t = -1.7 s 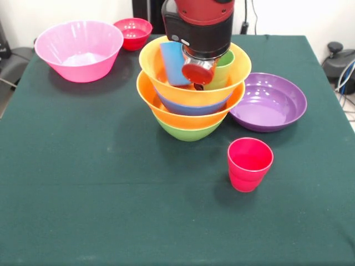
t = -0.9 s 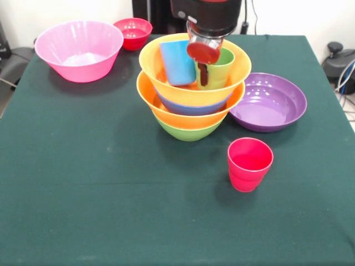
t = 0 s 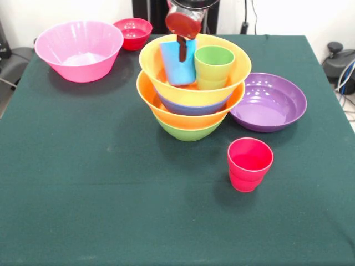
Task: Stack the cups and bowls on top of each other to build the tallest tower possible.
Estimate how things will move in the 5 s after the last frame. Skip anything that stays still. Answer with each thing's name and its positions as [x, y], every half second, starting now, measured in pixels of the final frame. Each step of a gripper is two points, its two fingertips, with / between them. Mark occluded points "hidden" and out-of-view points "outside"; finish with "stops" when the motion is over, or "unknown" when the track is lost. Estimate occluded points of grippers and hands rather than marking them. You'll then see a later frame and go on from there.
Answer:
blue cup: [178, 62] [176, 62] [178, 62] [179, 62] [179, 62] [183, 61] [189, 59] [189, 58] [187, 58] [185, 58] [184, 58]
gripper: [194, 38]/[187, 54] [182, 37]/[174, 53] [181, 29]/[174, 45] [181, 25]/[173, 42] [173, 35]/[165, 50] [170, 48]/[162, 63] [181, 48]/[174, 63] [182, 45]/[175, 60] [182, 42]/[175, 57] [183, 35]/[176, 50] [186, 29]/[180, 44]

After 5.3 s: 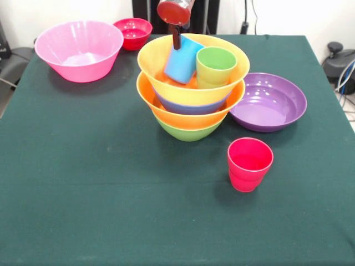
blue cup: [184, 58] [183, 58] [181, 60] stops
gripper: [188, 27]/[181, 42] [184, 32]/[178, 47] [183, 45]/[176, 59] [184, 47]/[177, 61] [185, 47]/[178, 61] [187, 51]/[181, 65] [194, 57]/[188, 71] [195, 58]/[189, 72] [190, 56]/[183, 70] [166, 24]/[157, 40] [113, 22]/[101, 38]

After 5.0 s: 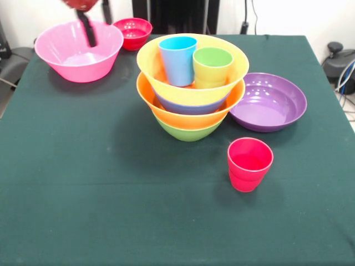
gripper: [113, 22]/[101, 38] [84, 46]/[76, 63] [88, 64]/[82, 81] [81, 66]/[76, 83] [76, 53]/[72, 71] [71, 52]/[67, 70] [61, 53]/[56, 71] [65, 51]/[60, 68] [72, 56]/[68, 72] [78, 67]/[73, 83] [79, 68]/[75, 84]

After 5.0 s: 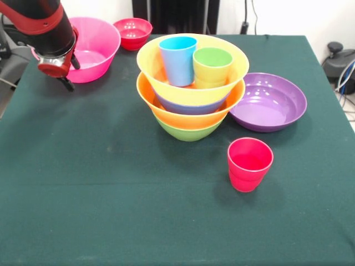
large pink bowl: [77, 49] [75, 49] [73, 46] [71, 40] [76, 39] [87, 43] [86, 44] [86, 44] [86, 44] [85, 42] [83, 40]
small red bowl: [133, 34] [133, 34] [133, 34] [133, 34] [135, 33] [144, 28] stops
gripper: [79, 68]/[75, 84] [80, 68]/[76, 84] [86, 72]/[82, 88] [83, 76]/[80, 92] [68, 76]/[65, 91] [52, 63]/[48, 79] [39, 54]/[33, 70] [39, 43]/[34, 60] [57, 34]/[54, 50] [65, 37]/[62, 52] [68, 42]/[64, 58]

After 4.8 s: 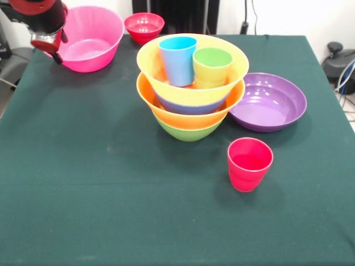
large pink bowl: [83, 39] [84, 42] [84, 42] [84, 42] [84, 42] [85, 40] [84, 38] [85, 31] [106, 15] [102, 2] [113, 1]
gripper: [67, 41]/[63, 57] [68, 42]/[64, 58] [69, 42]/[65, 57] [72, 44]/[68, 60] [85, 59]/[81, 73] [88, 63]/[88, 63] [79, 60]/[79, 60] [80, 54]/[80, 54] [102, 39]/[102, 39] [103, 23]/[103, 23] [117, 13]/[117, 13]

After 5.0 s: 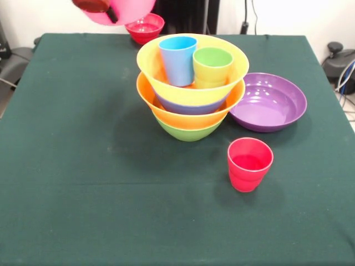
large pink bowl: [113, 1] [151, 2] [177, 11] [189, 23] [189, 28] [183, 28] [182, 26] [195, 21] [201, 21] [207, 28] [214, 31]
gripper: [117, 13]/[117, 13] [162, 10]/[162, 10] [197, 25]/[197, 25] [207, 38]/[207, 38] [204, 45]/[204, 45] [194, 48]/[194, 48] [184, 48]/[184, 48] [195, 43]/[195, 43] [191, 43]/[191, 43] [186, 50]/[186, 50] [186, 52]/[186, 52]

